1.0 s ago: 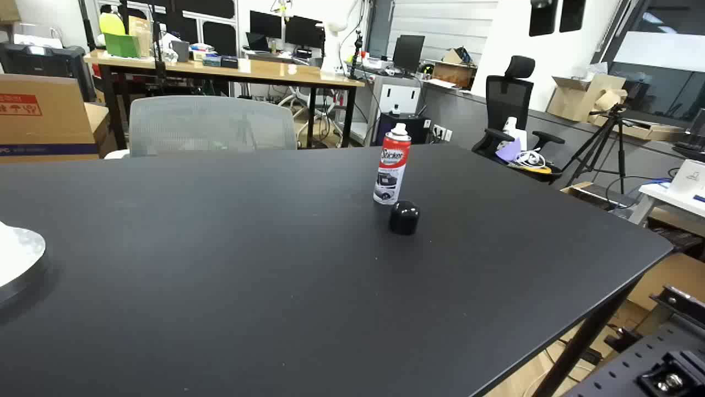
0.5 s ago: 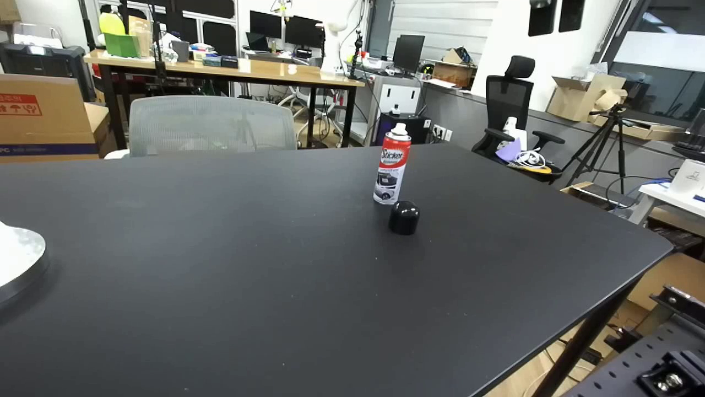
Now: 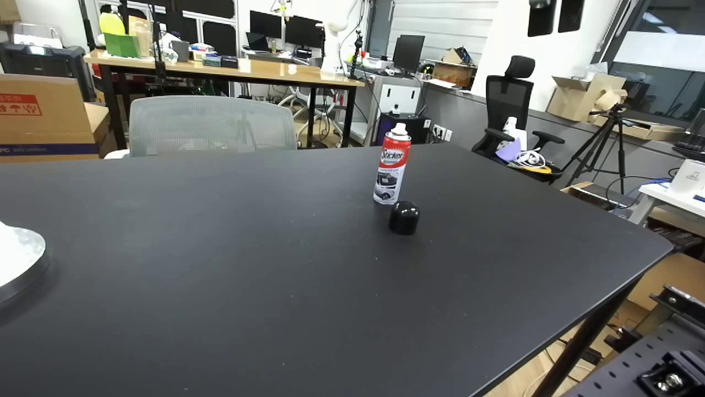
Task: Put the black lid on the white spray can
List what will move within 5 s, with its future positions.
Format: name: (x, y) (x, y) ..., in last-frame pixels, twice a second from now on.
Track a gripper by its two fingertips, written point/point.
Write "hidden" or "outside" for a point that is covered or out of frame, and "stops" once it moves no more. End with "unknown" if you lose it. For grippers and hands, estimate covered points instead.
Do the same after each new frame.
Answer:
black lid: (404, 218) (404, 218) (404, 218) (404, 218) (404, 218) (404, 218) (405, 218) (406, 209) (411, 183) (424, 146) (438, 109)
gripper: (565, 30)/(540, 34) (502, 80)/(470, 87) (448, 131)/(410, 136) (432, 176)/(394, 183) (432, 186)/(394, 194) (433, 203)/(397, 212) (424, 206)/(394, 214) (415, 205)/(395, 211) (419, 173)/(400, 178) (431, 126)/(413, 129) (442, 105)/(426, 106)

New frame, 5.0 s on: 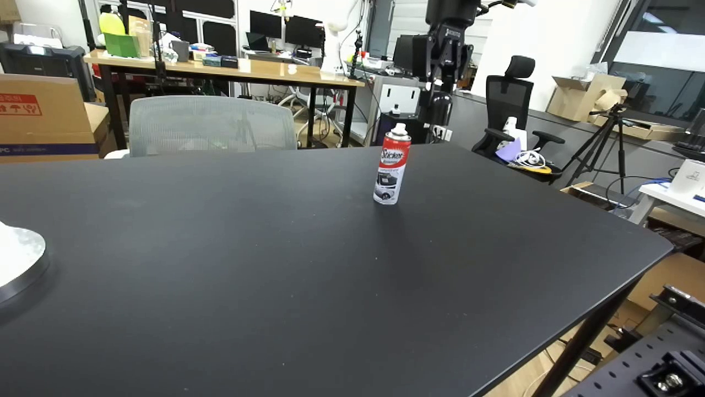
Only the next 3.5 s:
black lid: (438, 109) (415, 111) (397, 116) (395, 118) (399, 121) stops
gripper: (442, 105)/(426, 106) (422, 108)/(406, 109) (401, 111)/(385, 112) (399, 113)/(383, 114) (405, 117)/(389, 118) (408, 121)/(391, 122) (414, 120)/(386, 121) (417, 107)/(390, 110)

